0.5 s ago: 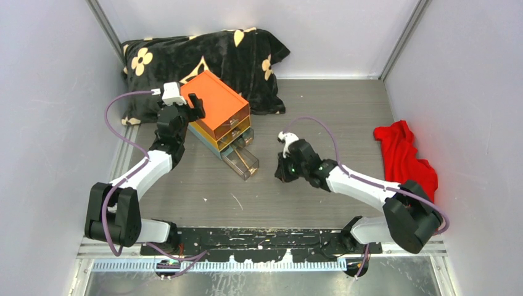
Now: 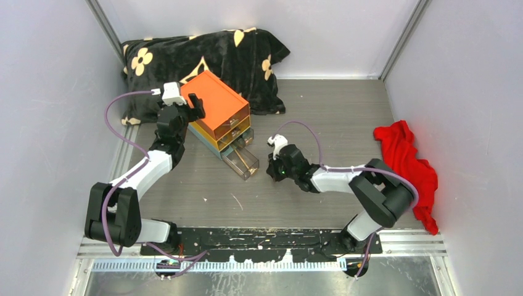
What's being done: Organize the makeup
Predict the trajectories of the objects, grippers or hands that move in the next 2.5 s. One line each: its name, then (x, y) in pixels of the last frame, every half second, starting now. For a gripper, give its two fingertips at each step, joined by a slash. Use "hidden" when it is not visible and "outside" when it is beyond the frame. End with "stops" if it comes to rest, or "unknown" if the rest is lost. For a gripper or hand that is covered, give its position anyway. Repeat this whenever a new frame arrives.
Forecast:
clear plastic drawer: (240, 162) (236, 159) (231, 154) (225, 149) (221, 145) (221, 145)
robot's right gripper: (268, 170)/(268, 170) (252, 165)/(252, 165) (240, 153)/(240, 153) (240, 146)/(240, 146) (248, 153)/(248, 153) (252, 141)/(273, 133)

